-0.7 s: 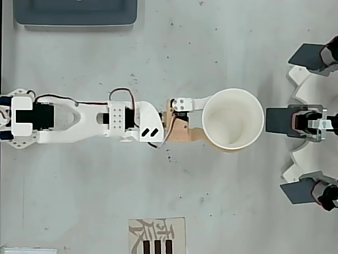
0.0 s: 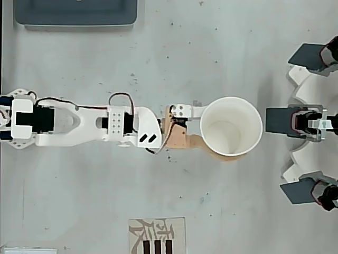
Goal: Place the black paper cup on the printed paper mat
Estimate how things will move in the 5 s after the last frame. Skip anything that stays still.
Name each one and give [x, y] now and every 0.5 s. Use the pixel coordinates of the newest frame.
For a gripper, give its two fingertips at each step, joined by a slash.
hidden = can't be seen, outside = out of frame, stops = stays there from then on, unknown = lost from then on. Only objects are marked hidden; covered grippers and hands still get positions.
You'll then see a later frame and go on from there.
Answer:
black paper cup with white interior: [228, 129] [214, 128] [201, 128] [178, 130] [156, 146] [143, 175] [130, 209] [136, 226] [145, 239] [155, 251] [159, 253]
gripper: [230, 133]/[230, 130] [221, 133]/[221, 130] [203, 132]/[203, 130] [179, 131]/[179, 129] [161, 146]/[161, 144] [148, 176]/[149, 175] [132, 208]/[133, 207] [133, 243]/[135, 242] outside outside outside

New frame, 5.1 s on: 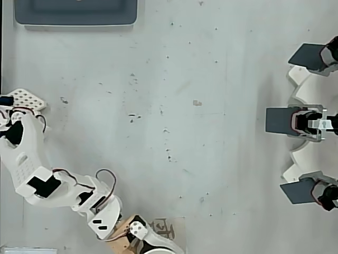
gripper: outside outside outside outside/[163, 245] outside/[149, 228] [106, 231]/[143, 193] [132, 187]/[151, 143] [155, 142]/[160, 106] [191, 133]/[193, 102] [215, 126]/[215, 108] [234, 125]/[234, 116]

